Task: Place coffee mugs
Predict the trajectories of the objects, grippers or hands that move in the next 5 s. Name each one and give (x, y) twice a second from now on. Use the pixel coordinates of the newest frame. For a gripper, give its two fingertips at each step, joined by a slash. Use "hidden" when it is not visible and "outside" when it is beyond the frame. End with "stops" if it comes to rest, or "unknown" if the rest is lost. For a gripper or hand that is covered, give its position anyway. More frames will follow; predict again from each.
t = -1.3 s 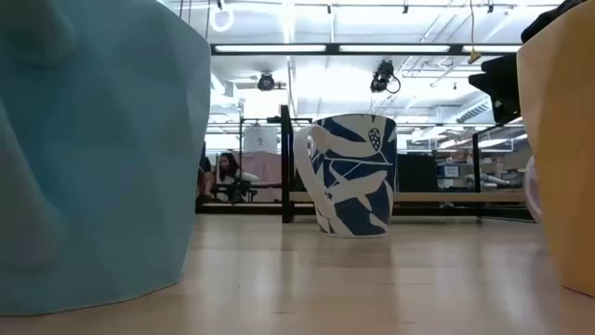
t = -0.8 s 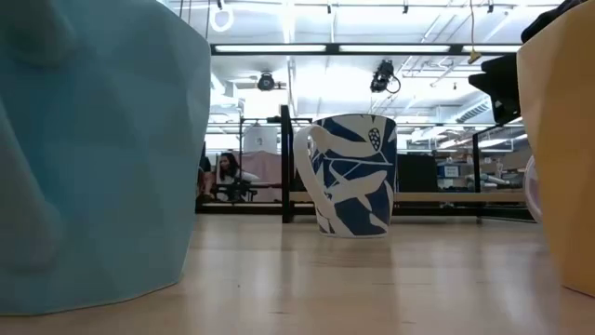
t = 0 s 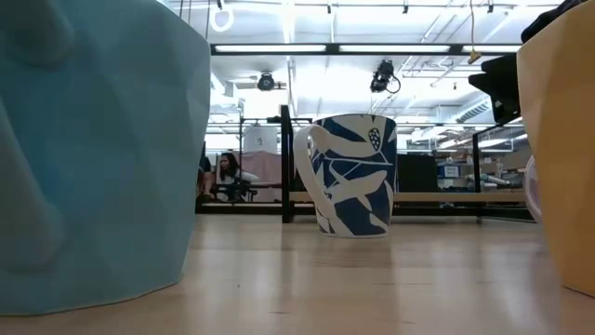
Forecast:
robot's right gripper: (477, 72)/(467, 82) (477, 71)/(467, 82) (476, 61)/(466, 73) (475, 22)/(463, 44) outside outside outside outside outside outside outside

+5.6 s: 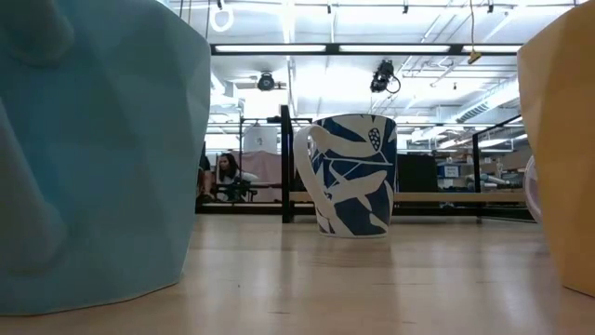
teal mug with white handle: hidden hidden hidden hidden (511, 13) (474, 80) (444, 117) (445, 142) (451, 149) (461, 158) (466, 162)
robot's right gripper: outside outside outside outside outside/(519, 2) (463, 78)/(463, 79) (433, 106)/(433, 106) (438, 132)/(438, 132) (447, 135)/(447, 135) (456, 144)/(456, 144) (462, 151)/(462, 151)

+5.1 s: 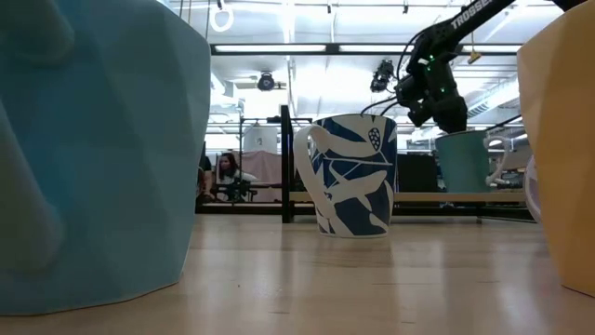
robot's left gripper: (158, 86)/(147, 74) (158, 86)/(147, 74) (158, 86)/(147, 74) (158, 86)/(147, 74) (158, 86)/(147, 74) (158, 86)/(147, 74) (158, 86)/(147, 73) (160, 65)/(157, 49) (158, 54)/(164, 38) (149, 62)/(163, 51) (140, 117)/(158, 111)
robot's right gripper: (462, 151)/(462, 151) (463, 151)/(463, 152) (461, 152)/(461, 152) (460, 152)/(461, 153) (458, 152)/(458, 153) (459, 150)/(459, 151) (438, 121)/(440, 124) (393, 78)/(395, 88) (365, 58)/(365, 69) (349, 46)/(348, 57) (341, 40)/(340, 51)

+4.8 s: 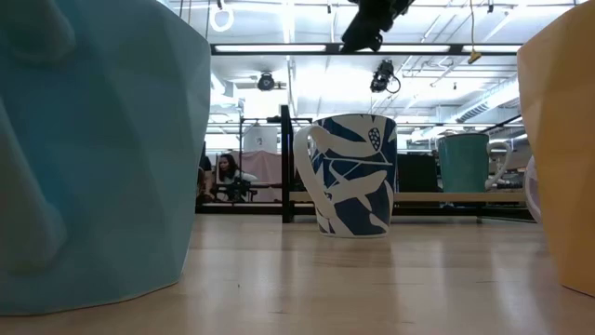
green and brown glazed mug: hidden hidden hidden hidden hidden hidden hidden (211, 153) (229, 118) (252, 84) (297, 58)
robot's left gripper: (146, 94)/(162, 86) (137, 135)/(156, 130) (134, 158)/(154, 154) (132, 171)/(151, 170) (139, 171)/(146, 170) (147, 170)/(148, 170) (171, 164)/(173, 163) (194, 152)/(194, 151) (206, 136)/(207, 134) (233, 92)/(233, 91) (268, 56)/(268, 54)

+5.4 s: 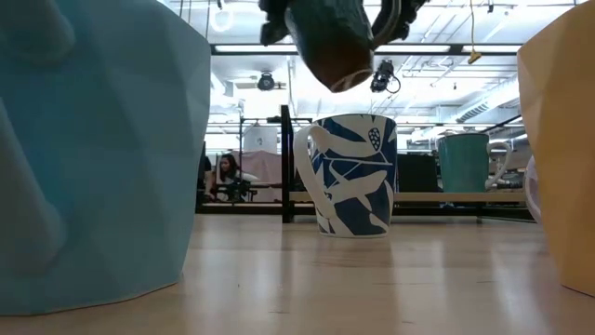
green and brown glazed mug: (333, 36) (334, 98) (335, 151) hidden hidden hidden hidden hidden hidden hidden hidden
robot's left gripper: (315, 45)/(316, 43) (322, 107)/(323, 107) (315, 133)/(315, 133) (312, 144)/(313, 143) (315, 146)/(318, 146) (316, 146)/(322, 144) (310, 96)/(316, 92) (276, 41)/(280, 35) (241, 65)/(243, 56) stops
robot's right gripper: (366, 40)/(368, 48) (386, 35)/(388, 42) (386, 36)/(387, 43) (385, 35)/(387, 43) (385, 35)/(387, 42) (385, 35)/(387, 42) (384, 33)/(386, 41) (375, 20)/(376, 30) (347, 32)/(349, 42) (322, 103)/(324, 109) (323, 120)/(326, 124)

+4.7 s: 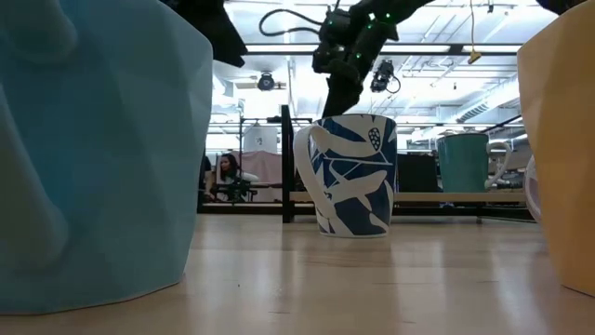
green and brown glazed mug: hidden hidden hidden hidden hidden hidden (399, 156) (412, 160) (418, 164) stops
robot's right gripper: (323, 119)/(325, 123) (326, 128)/(328, 132) (329, 143)/(331, 146) (330, 144)/(330, 145) (334, 145)/(335, 146) (363, 138)/(364, 138) (393, 140)/(394, 141) (407, 149)/(407, 149) (410, 150)/(411, 150) (417, 145)/(417, 146) (416, 149)/(417, 150)

